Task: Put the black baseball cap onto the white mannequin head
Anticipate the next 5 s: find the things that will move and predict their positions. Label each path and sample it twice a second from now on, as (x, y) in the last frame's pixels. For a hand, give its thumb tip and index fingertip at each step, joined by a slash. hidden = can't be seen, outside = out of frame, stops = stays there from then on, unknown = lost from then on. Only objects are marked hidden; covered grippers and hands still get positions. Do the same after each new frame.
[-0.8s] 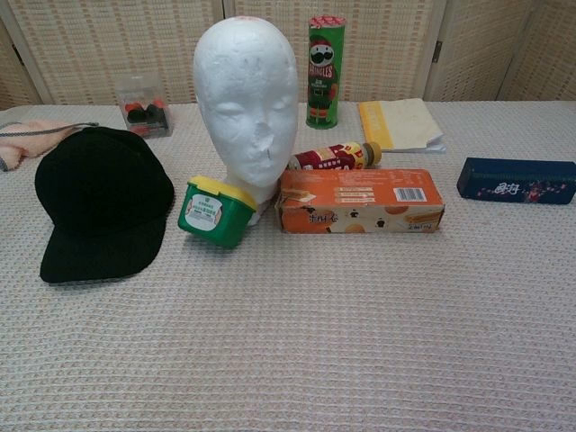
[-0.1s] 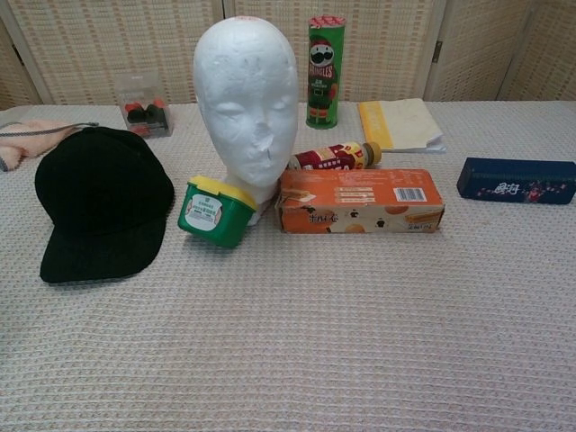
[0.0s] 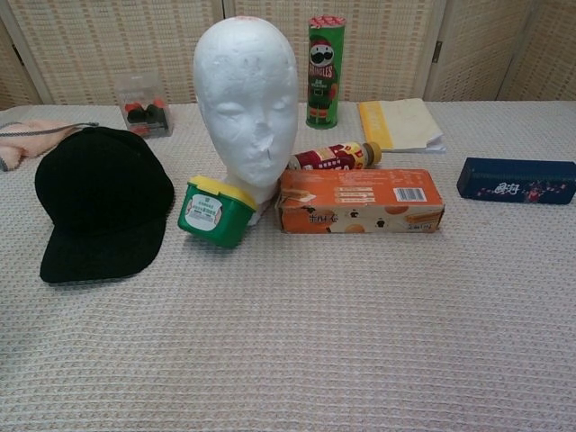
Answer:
black baseball cap: (104, 203) (104, 203) (104, 203) (104, 203) (104, 197) (100, 176) (81, 97) (142, 29) (223, 19) (254, 51) (249, 64)
five-fingered robot hand: outside (63, 319)/(52, 247) (82, 300)/(83, 241) (90, 291)/(95, 241) (82, 273)/(91, 238) (68, 237)/(76, 208) (32, 101)/(41, 77) outside (214, 58)/(223, 22) (206, 89)/(219, 48) outside

